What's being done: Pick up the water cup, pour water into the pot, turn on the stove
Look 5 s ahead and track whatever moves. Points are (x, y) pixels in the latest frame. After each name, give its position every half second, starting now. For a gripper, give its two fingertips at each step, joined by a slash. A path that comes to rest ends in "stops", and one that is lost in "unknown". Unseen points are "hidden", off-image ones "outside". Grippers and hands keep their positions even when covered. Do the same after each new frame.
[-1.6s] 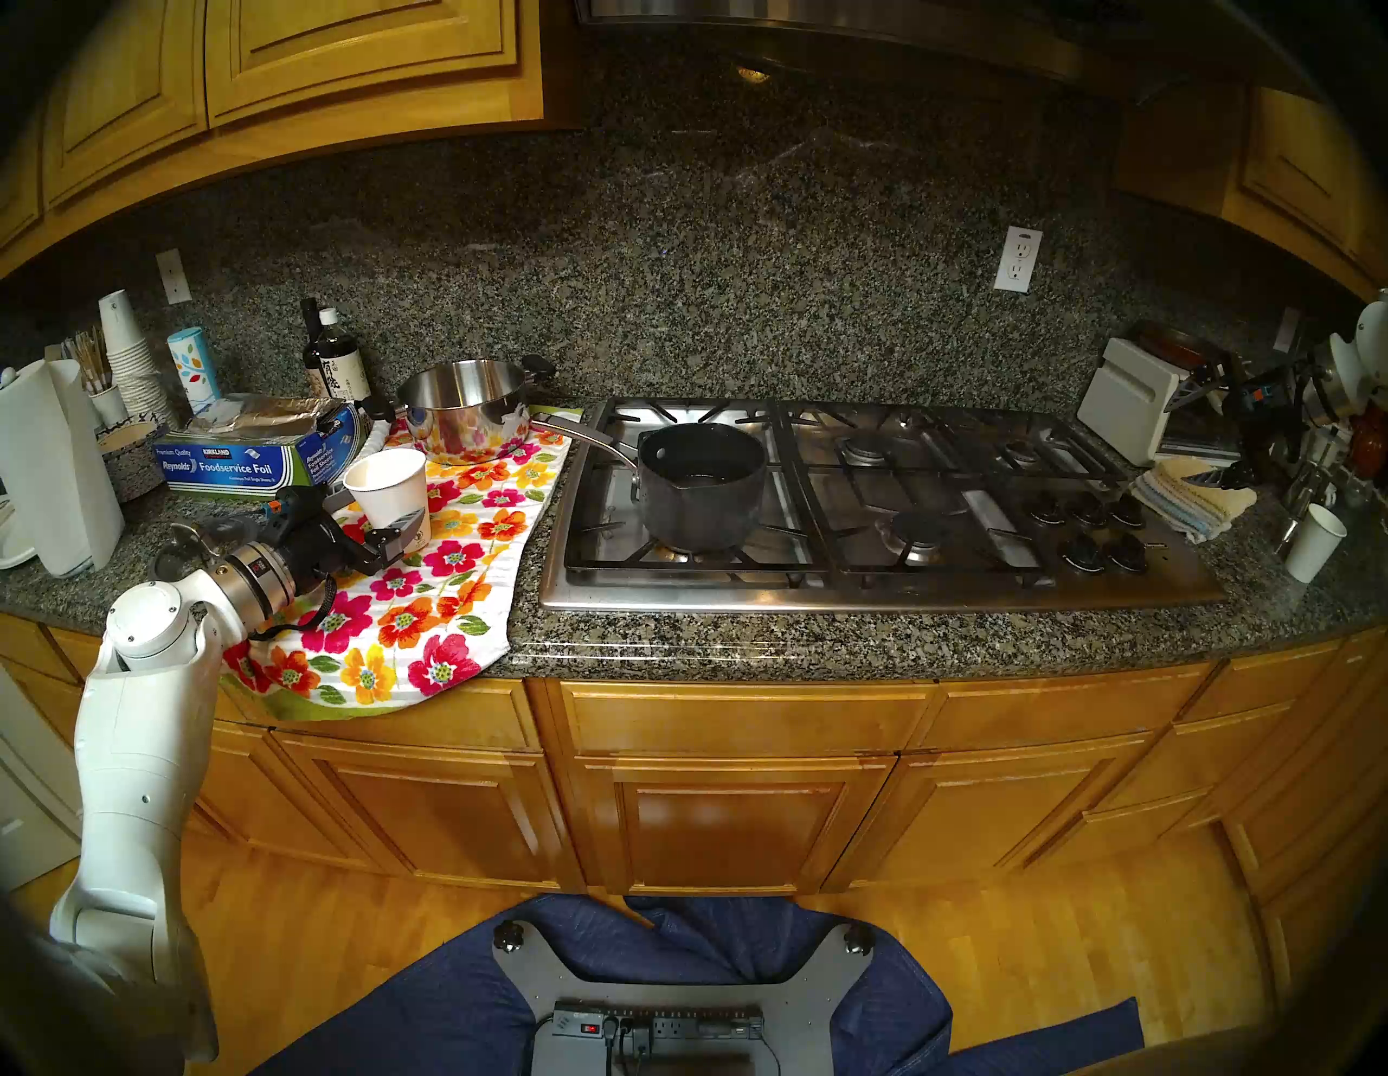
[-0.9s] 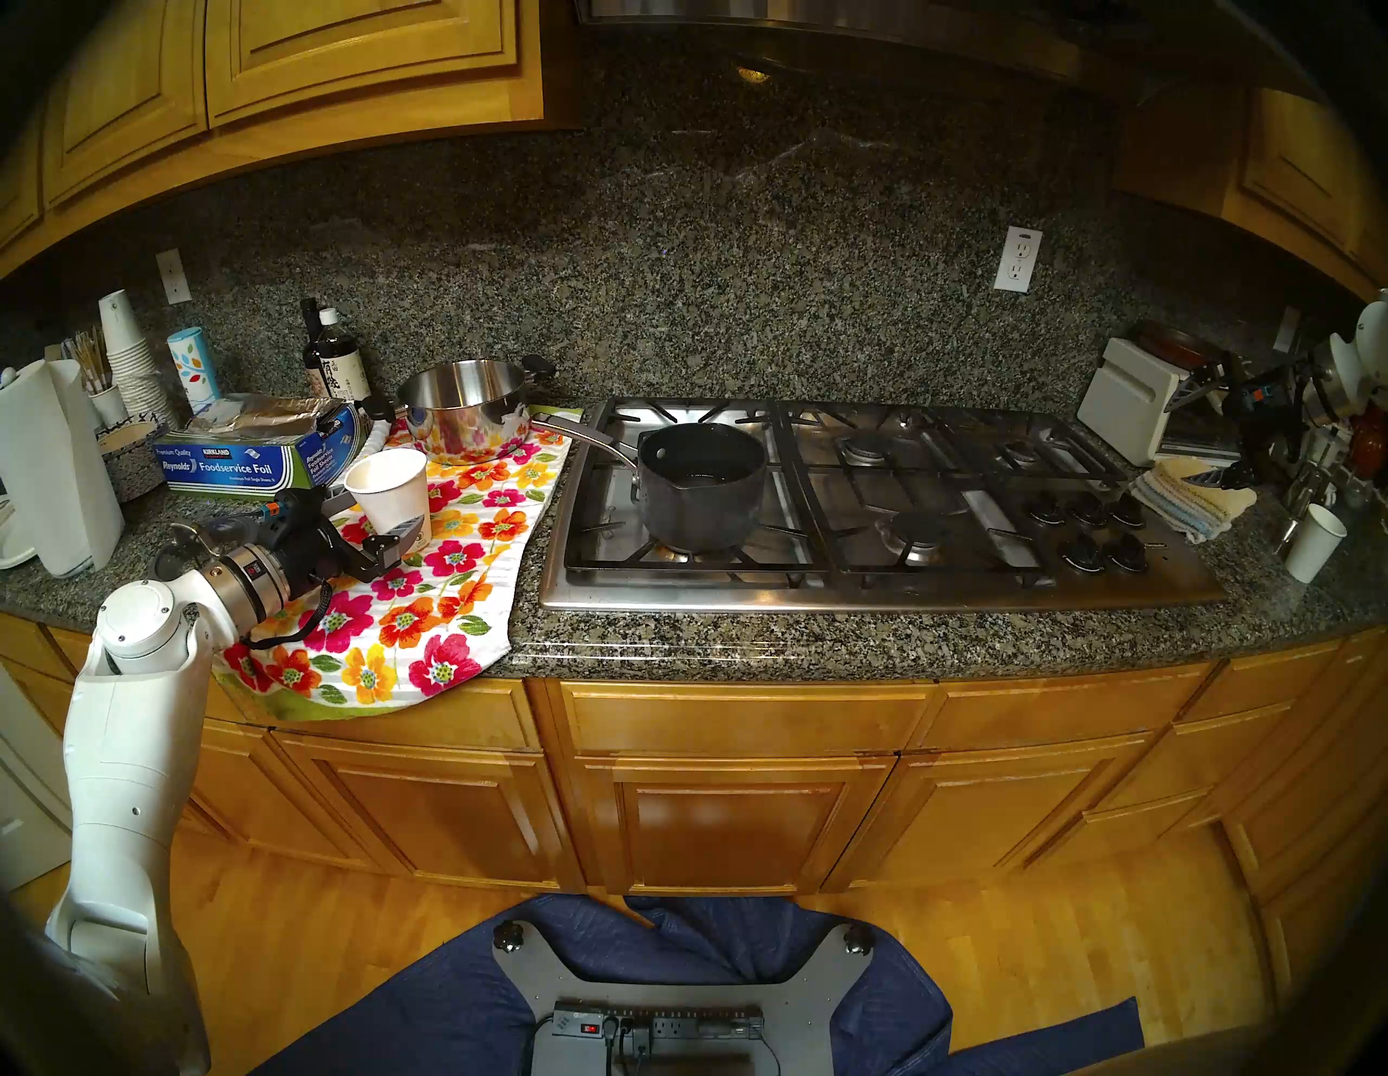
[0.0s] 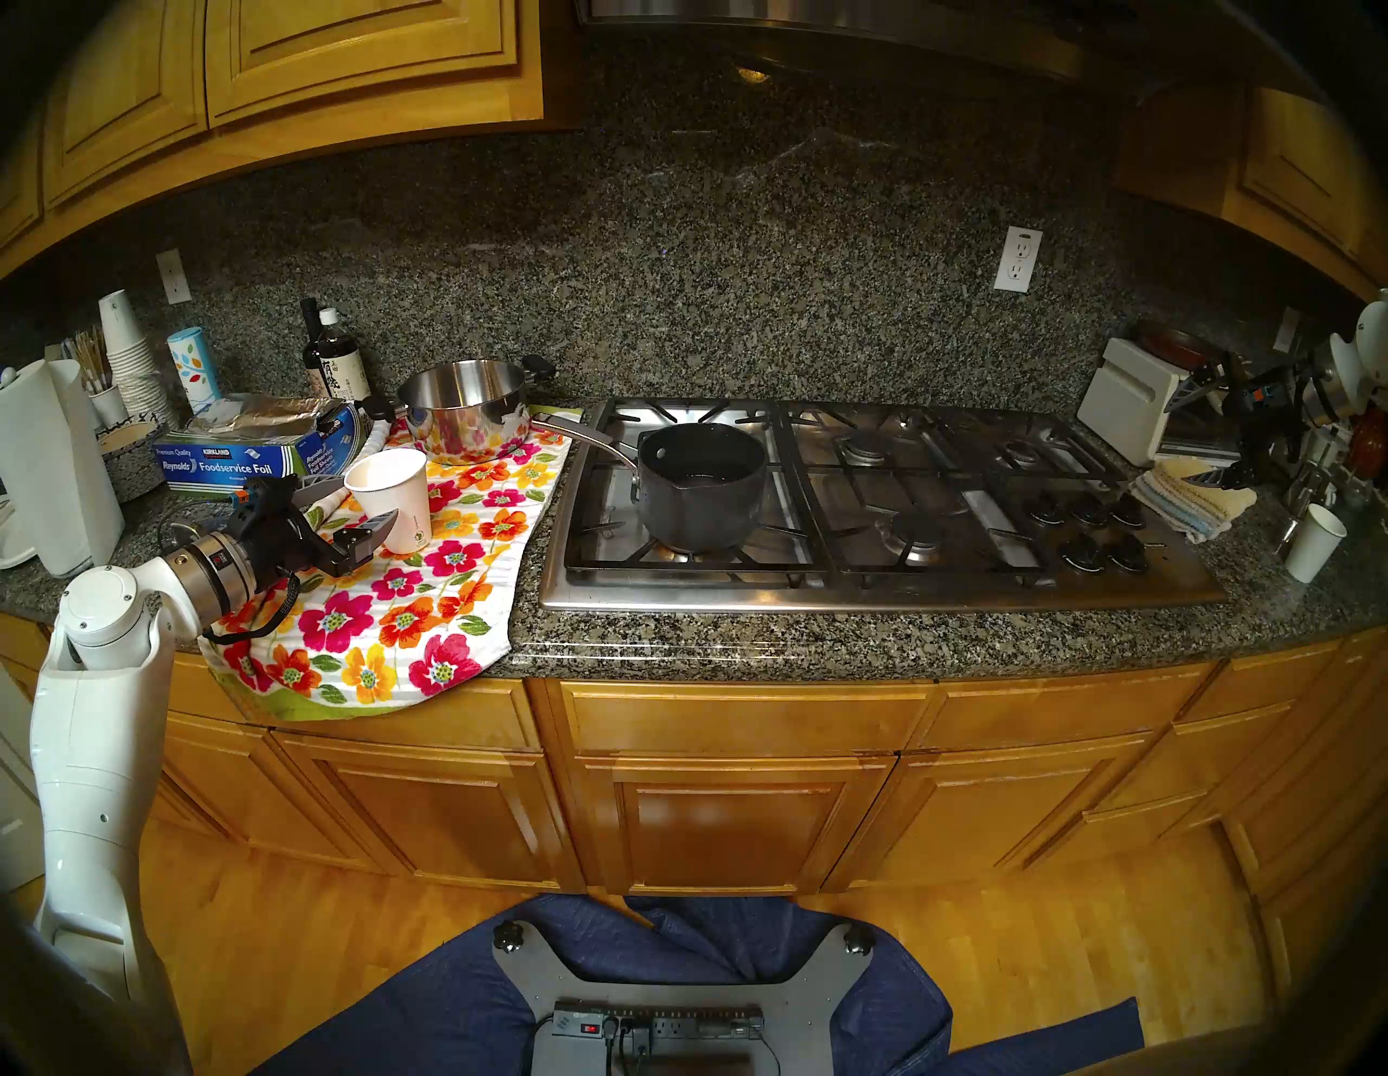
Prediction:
left gripper: (347, 479)/(399, 512) (322, 474)/(374, 506) (298, 468)/(350, 500) (291, 466)/(343, 499) stops
right gripper: (1186, 419)/(1182, 479) (1186, 419)/(1182, 479) (1186, 419)/(1182, 479) (1185, 417)/(1180, 478) (1183, 415)/(1177, 476) (1173, 406)/(1166, 466) (1152, 384)/(1142, 445) (1142, 379)/(1131, 435) (1136, 397)/(1126, 445) (1132, 417)/(1117, 458) (1127, 423)/(1105, 458)

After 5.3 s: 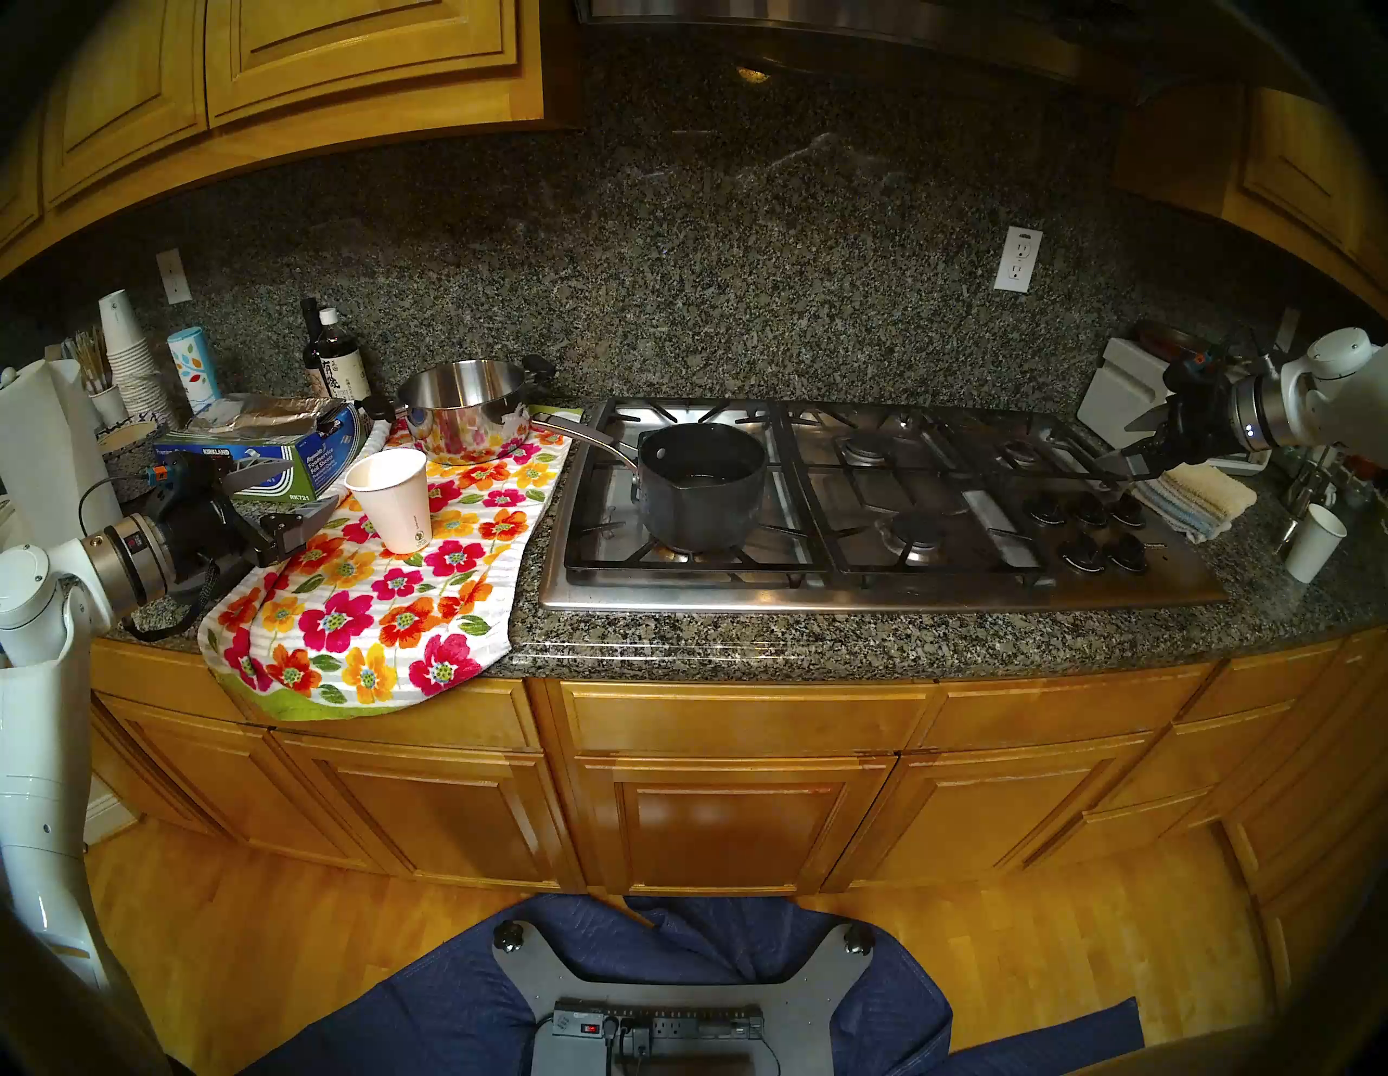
right gripper: (1123, 427)/(1097, 458) (1124, 446)/(1090, 470) (1113, 469)/(1087, 482) (1105, 473)/(1084, 482) (1099, 476)/(1080, 484) (1087, 486)/(1072, 496) (1079, 502)/(1066, 514) (1072, 509)/(1062, 521) (1066, 512)/(1057, 524) (1063, 516)/(1054, 530) (1063, 527)/(1056, 542)

